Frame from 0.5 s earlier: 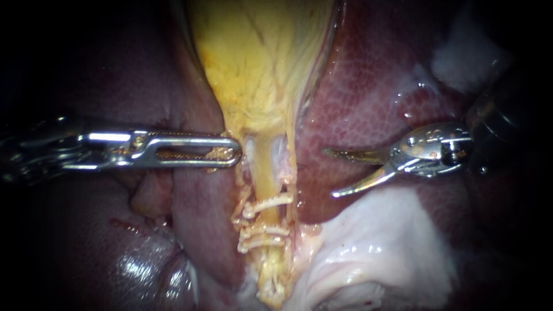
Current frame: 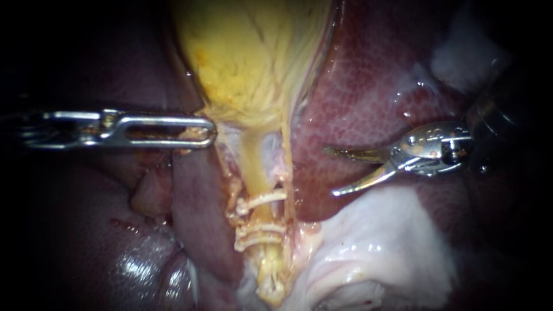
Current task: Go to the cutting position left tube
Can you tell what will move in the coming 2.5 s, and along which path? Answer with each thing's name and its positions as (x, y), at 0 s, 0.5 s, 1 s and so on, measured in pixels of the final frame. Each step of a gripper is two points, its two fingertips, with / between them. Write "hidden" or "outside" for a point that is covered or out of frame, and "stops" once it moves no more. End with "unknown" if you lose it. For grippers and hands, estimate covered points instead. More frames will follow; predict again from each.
left gripper: (216, 131)/(214, 136) (207, 128)/(205, 133) (197, 125)/(196, 130) (195, 122)/(193, 127) (202, 122)/(200, 127) (205, 122)/(204, 128)
right gripper: (323, 149)/(333, 194) (295, 173)/(295, 210) (267, 196)/(258, 227) (251, 209)/(238, 239) (232, 213)/(215, 240) (223, 215)/(207, 241)

